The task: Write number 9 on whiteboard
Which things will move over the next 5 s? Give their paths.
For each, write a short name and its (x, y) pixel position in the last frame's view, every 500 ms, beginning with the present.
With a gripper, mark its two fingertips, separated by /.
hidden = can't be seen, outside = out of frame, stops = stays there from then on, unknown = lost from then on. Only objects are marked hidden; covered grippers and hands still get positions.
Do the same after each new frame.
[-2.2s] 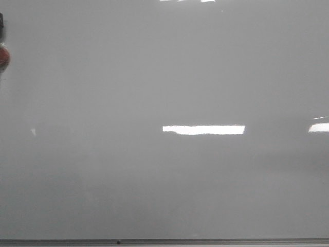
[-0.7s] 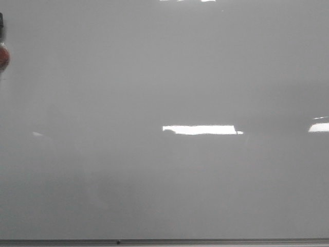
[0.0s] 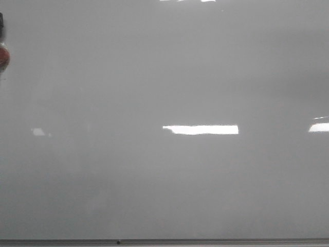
black whiteboard marker with taped red magnet: (1, 54) (1, 54) (1, 54) (1, 54) (1, 54) (1, 56) (1, 42) (31, 25) (104, 51) (142, 61) (145, 58)
left gripper: outside outside outside outside outside (13, 56)/(7, 78) (12, 61)/(2, 82) outside (79, 99)/(89, 84) (110, 122)/(125, 104) (114, 119)/(130, 102)
right gripper: outside outside outside outside outside outside outside outside outside (264, 37)/(234, 18) (211, 48)/(185, 27)

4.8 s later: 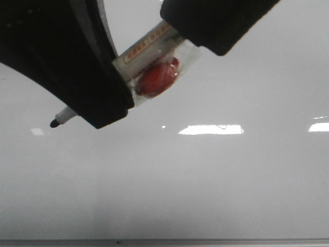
black whiteboard marker with taped red magnet: (144, 59) (148, 56) (254, 56) (279, 8) (248, 13) (228, 28) (227, 47) (227, 65) (219, 71) (219, 64) (220, 63)
left gripper: (112, 120)/(127, 103) (116, 117)/(132, 99) (16, 24)/(36, 4) outside outside outside outside outside outside (64, 65)/(86, 51) (160, 110)/(178, 84)
right gripper: (212, 49)/(185, 28) (212, 46)/(185, 26) (307, 45)/(281, 28) (323, 6)/(317, 0) (269, 14)/(263, 4) (243, 31)/(239, 20) (238, 57)/(240, 44) (239, 80)/(241, 65) (258, 92)/(254, 69) (290, 89)/(276, 59) (294, 89)/(278, 58)

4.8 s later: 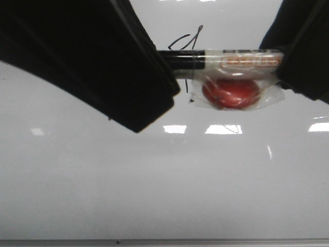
left gripper: (153, 117)/(172, 90) (169, 99)/(186, 75) outside outside outside outside outside outside outside outside outside

